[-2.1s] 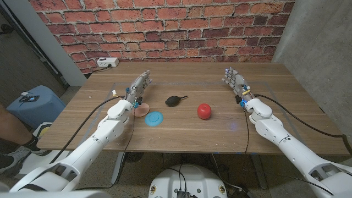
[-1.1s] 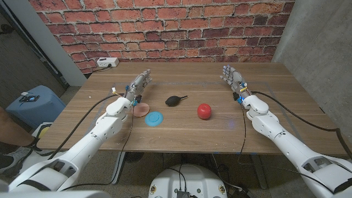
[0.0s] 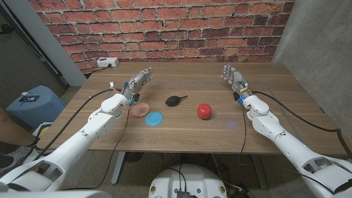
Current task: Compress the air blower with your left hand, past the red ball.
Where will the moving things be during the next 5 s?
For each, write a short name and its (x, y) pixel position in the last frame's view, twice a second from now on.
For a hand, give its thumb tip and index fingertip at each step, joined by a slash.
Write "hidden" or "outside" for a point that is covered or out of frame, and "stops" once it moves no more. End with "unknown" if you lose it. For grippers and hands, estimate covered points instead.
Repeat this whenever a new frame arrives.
left robot hand: (152, 78)/(152, 68) (154, 75)/(153, 67) (156, 73)/(154, 66) (158, 72)/(155, 66) (160, 74)/(156, 67) (163, 76)/(158, 68) (166, 78)/(161, 70) (168, 81)/(163, 73) (171, 83)/(165, 75) (174, 85)/(167, 77) (177, 86)/(170, 78)
right robot hand: (221, 76)/(228, 65) (220, 76)/(228, 65) (220, 75)/(227, 65) (220, 76)/(228, 65) (222, 76)/(229, 65) (223, 75)/(230, 65) (224, 74)/(232, 64) (225, 75)/(233, 65) (226, 76)/(235, 65) (227, 76)/(236, 66) (229, 77)/(237, 67)

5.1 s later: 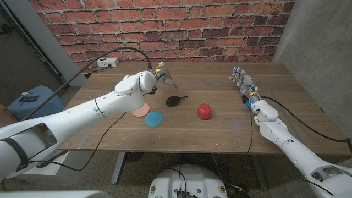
left robot hand: (177, 86)/(170, 78) (178, 87)/(171, 79) (178, 89)/(171, 81) (179, 92)/(172, 84) (179, 96)/(174, 88) (178, 99)/(175, 91) (178, 100)/(175, 92) (178, 101)/(175, 93) (178, 102)/(175, 94) stops
right robot hand: (229, 77)/(238, 67) (230, 78)/(239, 67) (231, 78)/(240, 67) (232, 79)/(242, 68) (233, 80)/(243, 69) (233, 80)/(244, 69) (233, 80)/(244, 70) (234, 80)/(245, 70) (234, 80)/(246, 70) (235, 81)/(247, 71) (236, 82)/(248, 72)

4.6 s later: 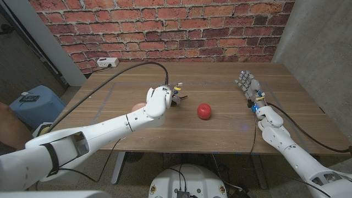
black rubber air blower: (174, 101) (174, 101) (174, 101) (174, 101) (174, 101) (174, 100) (174, 98) (174, 96) (175, 93) (177, 90) (177, 86)
left robot hand: (178, 104)/(175, 96) (178, 104)/(175, 96) (178, 105)/(174, 96) (177, 105)/(174, 96) (177, 105)/(174, 96) (176, 104)/(173, 96) (176, 102)/(173, 94) (176, 99)/(174, 91) (177, 96)/(175, 88) (179, 92)/(176, 85) (180, 88)/(177, 81)

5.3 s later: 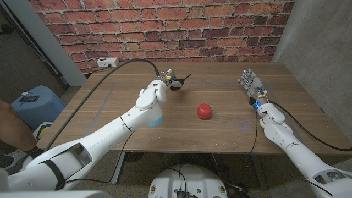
black rubber air blower: (178, 84) (178, 80) (178, 78) (178, 75) (178, 73) (179, 71) (180, 70) (181, 69) stops
left robot hand: (181, 86)/(177, 79) (181, 82)/(177, 76) (181, 78)/(177, 74) (181, 75)/(177, 71) (181, 73)/(178, 69) (182, 70)/(178, 67) (183, 68)/(179, 66) (184, 67)/(180, 66) (184, 66)/(182, 66) stops

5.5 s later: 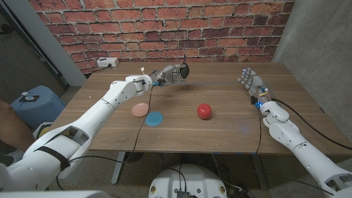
black rubber air blower: (184, 70) (184, 70) (184, 71) (184, 72) (183, 72) (182, 72) (180, 73) (179, 74) (178, 73) stops
left robot hand: (185, 66)/(184, 67) (185, 67)/(184, 68) (184, 67)/(184, 69) (184, 69)/(183, 69) (184, 70)/(183, 69) (182, 71)/(182, 70) (181, 72)/(179, 71) (180, 73)/(178, 71) (179, 72)/(178, 70) (178, 70)/(177, 69) (178, 69)/(177, 69)
right robot hand: (238, 79)/(249, 68) (237, 79)/(248, 68) (237, 78)/(246, 67) (237, 78)/(246, 67) (237, 78)/(247, 67) (236, 79)/(246, 67) (235, 78)/(244, 67) (234, 78)/(242, 67) (232, 78)/(240, 67) stops

